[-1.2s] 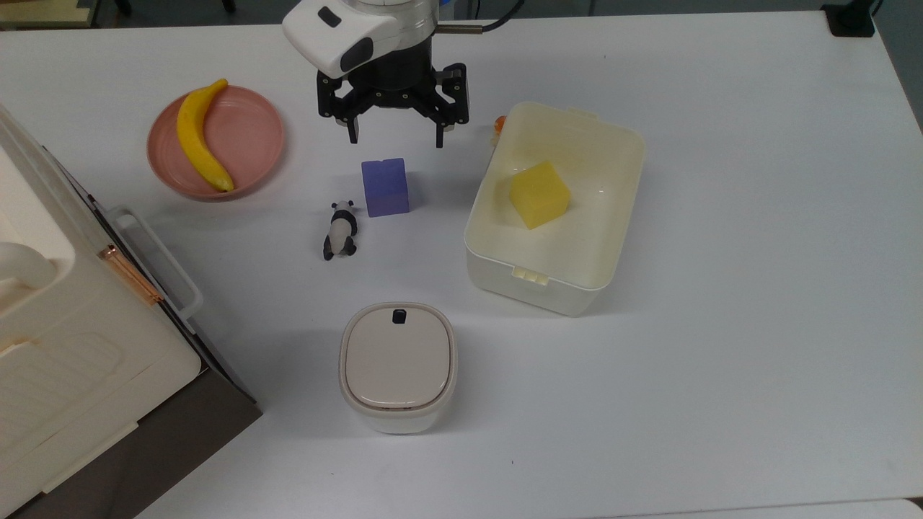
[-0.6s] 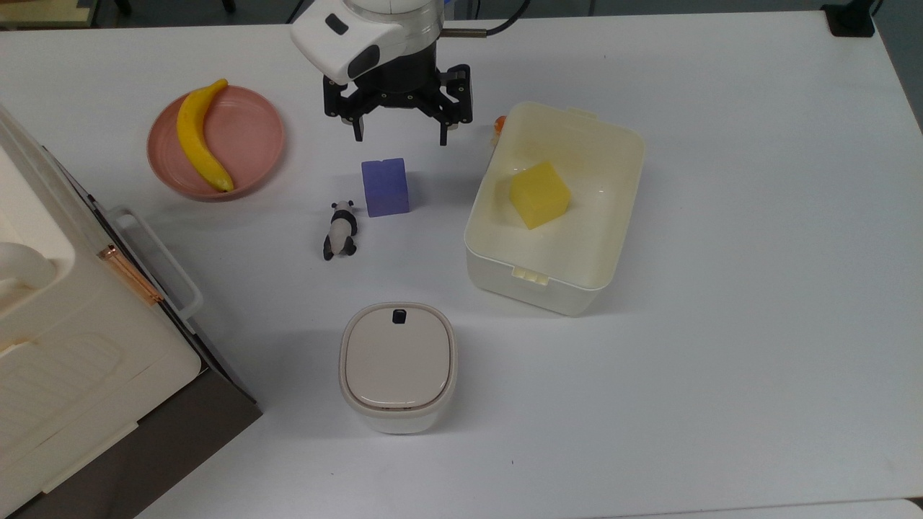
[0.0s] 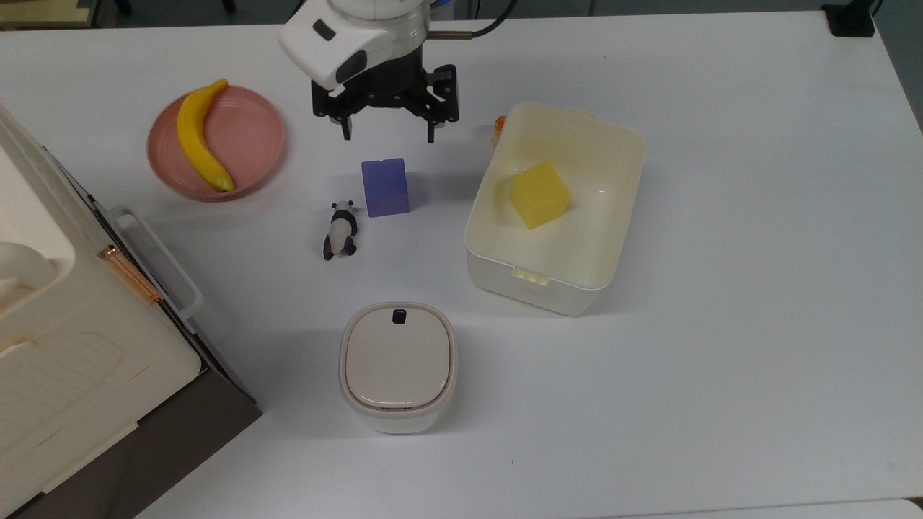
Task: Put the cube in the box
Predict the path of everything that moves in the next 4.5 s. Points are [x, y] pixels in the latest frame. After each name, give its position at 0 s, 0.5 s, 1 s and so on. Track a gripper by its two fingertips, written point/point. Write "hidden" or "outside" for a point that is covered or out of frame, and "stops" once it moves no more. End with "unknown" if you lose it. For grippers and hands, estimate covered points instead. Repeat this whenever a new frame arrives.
purple cube: [385, 187] [385, 187] [385, 188] [385, 189] [382, 192] [418, 148] [500, 157] [562, 206] [561, 244] [561, 244]
gripper: [349, 135]/[426, 137] [335, 153]/[402, 143] [340, 178]/[400, 167] [350, 194]/[407, 182] [361, 198]/[397, 190] [376, 144]/[419, 132] [496, 149]/[541, 132] [524, 189]/[590, 165] [460, 109]/[538, 98] [365, 86]/[445, 85]

